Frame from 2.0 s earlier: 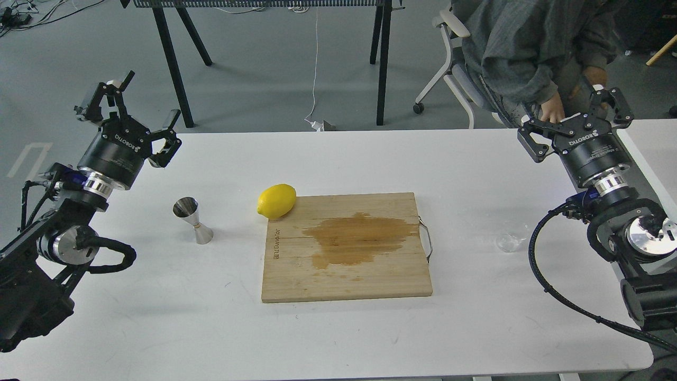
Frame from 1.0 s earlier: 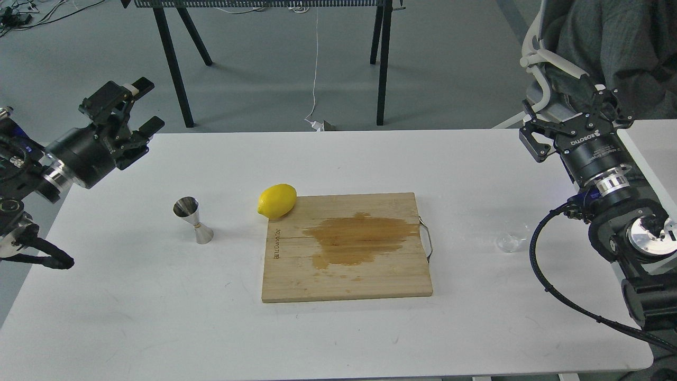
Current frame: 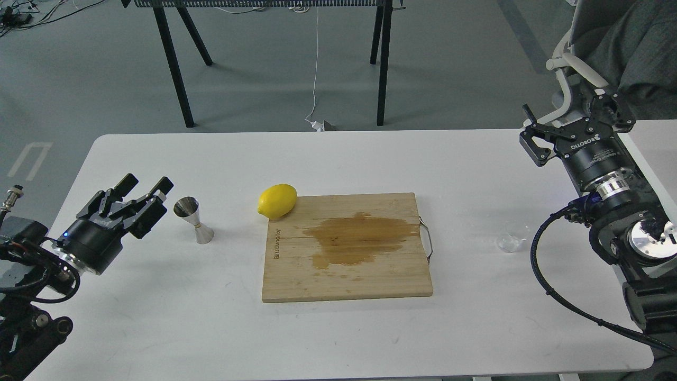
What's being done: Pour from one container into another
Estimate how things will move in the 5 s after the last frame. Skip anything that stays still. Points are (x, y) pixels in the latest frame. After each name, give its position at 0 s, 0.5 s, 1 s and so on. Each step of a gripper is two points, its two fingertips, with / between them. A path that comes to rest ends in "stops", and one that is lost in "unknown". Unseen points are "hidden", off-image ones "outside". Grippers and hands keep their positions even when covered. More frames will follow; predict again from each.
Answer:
steel jigger: (194, 220) (194, 220) (194, 220) (194, 220) (194, 220) (194, 220) (194, 220) (194, 220) (205, 195) (222, 144) (264, 143)
robot's left gripper: (169, 181)/(136, 176) (197, 231)/(165, 224) (201, 240)/(169, 234) (214, 230)/(182, 225) (222, 225)/(191, 220) (227, 218)/(196, 213) (221, 215)/(196, 212) (215, 215)/(202, 213) (210, 212)/(205, 212) (231, 158)/(226, 157) (348, 136)/(343, 134)
robot's right gripper: (584, 80)/(530, 102) (585, 79)/(531, 102) (587, 79)/(533, 101) (590, 77)/(535, 100) (593, 76)/(537, 98) (595, 78)/(539, 100) (594, 81)/(538, 102) (594, 80)/(539, 102) (593, 81)/(538, 103) (597, 73)/(541, 95) (603, 50)/(545, 73)

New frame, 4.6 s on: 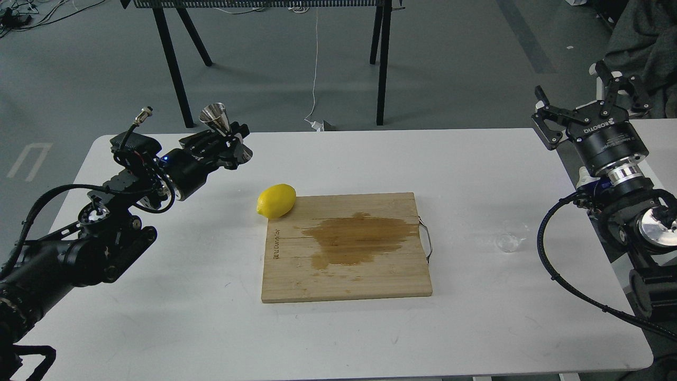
steel jigger: (226, 132) (278, 152) (338, 193) (347, 207) (345, 213) (346, 222) (348, 228) stops
robot's left gripper: (243, 135)/(238, 134) (381, 158)/(377, 155) (375, 201)/(371, 198) (366, 209)/(360, 204) (367, 211)/(357, 205) (368, 219)/(354, 209) (373, 225)/(347, 207) (372, 231)/(346, 213) (373, 236)/(348, 217) (361, 232)/(336, 215) (348, 232)/(322, 215)
robot's right gripper: (600, 64)/(542, 86) (604, 49)/(547, 71) (607, 47)/(549, 70) (606, 48)/(549, 71) (607, 48)/(550, 70) stops

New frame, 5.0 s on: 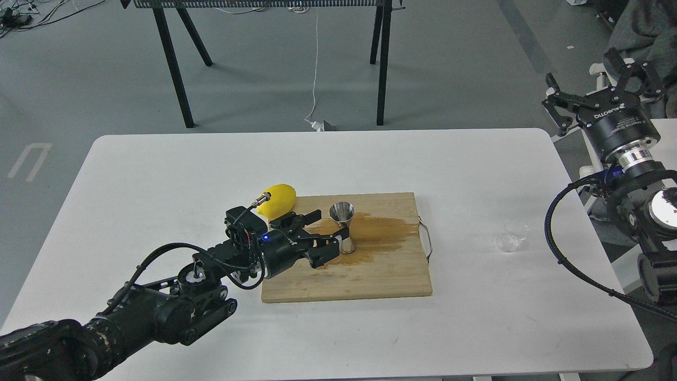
robot's left gripper: (348, 232)/(322, 215) (338, 243)/(313, 226) (298, 217)/(274, 210) (269, 152)/(263, 176) (163, 67)/(197, 104) (163, 70)/(198, 107) (164, 73)/(198, 110) (166, 76)/(200, 113) (167, 80)/(200, 116) stops
robot's right gripper: (612, 49)/(554, 71) (611, 52)/(553, 74) (605, 60)/(548, 82) (604, 79)/(552, 89) (585, 179)/(539, 184) (569, 241)/(526, 247) (550, 244)/(509, 250) (540, 241)/(500, 247) (535, 235)/(498, 241) (527, 234)/(500, 238) (526, 230)/(500, 234)

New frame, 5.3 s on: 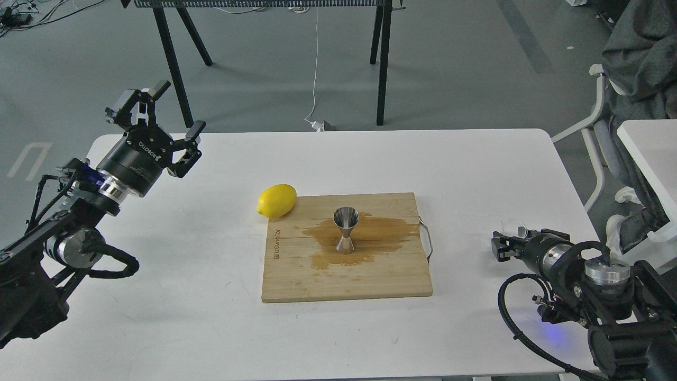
small clear glass cup: (510, 236) (509, 233) (494, 211) (441, 172) (375, 161) (360, 175) (349, 188) stops
robot's right gripper: (520, 228)/(499, 232) (519, 228)/(499, 231) (510, 209)/(489, 215) (447, 151)/(430, 168) (367, 140)/(361, 164) (347, 154)/(348, 178) (344, 164)/(349, 185) (342, 173)/(350, 193) (344, 175)/(352, 194) (340, 179)/(351, 195) (338, 180)/(351, 194)

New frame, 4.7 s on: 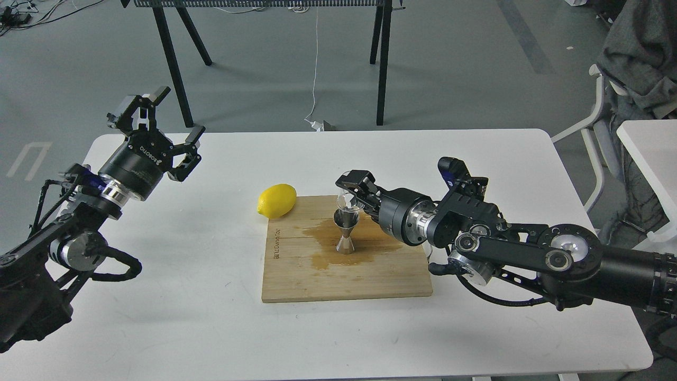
small clear glass cup: (352, 195) (352, 192) (354, 191) (351, 195) (355, 191) (372, 182) (451, 159) (513, 200) (512, 216) (510, 230) (508, 235)
robot's right gripper: (339, 181)/(351, 196) (338, 183)/(352, 196) (341, 182)/(355, 194) (337, 190)/(353, 200) (340, 176)/(355, 187) (365, 160)/(371, 181) (456, 141)/(438, 158) (520, 193)/(499, 197) (527, 227)/(507, 229) (522, 226)/(499, 228) (524, 226)/(493, 229)

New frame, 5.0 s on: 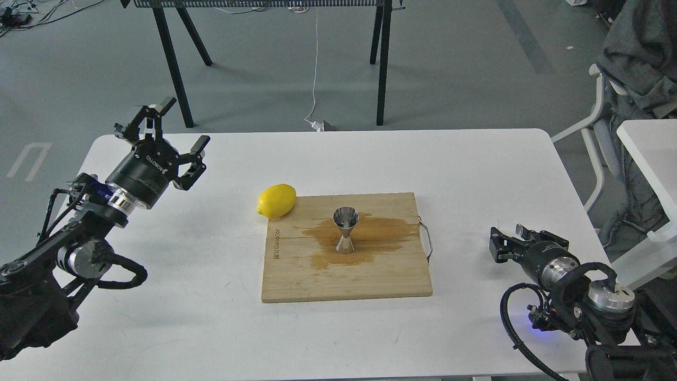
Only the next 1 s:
robot's right gripper: (525, 226)/(492, 229) (534, 237)/(494, 241) (559, 164)/(514, 187)

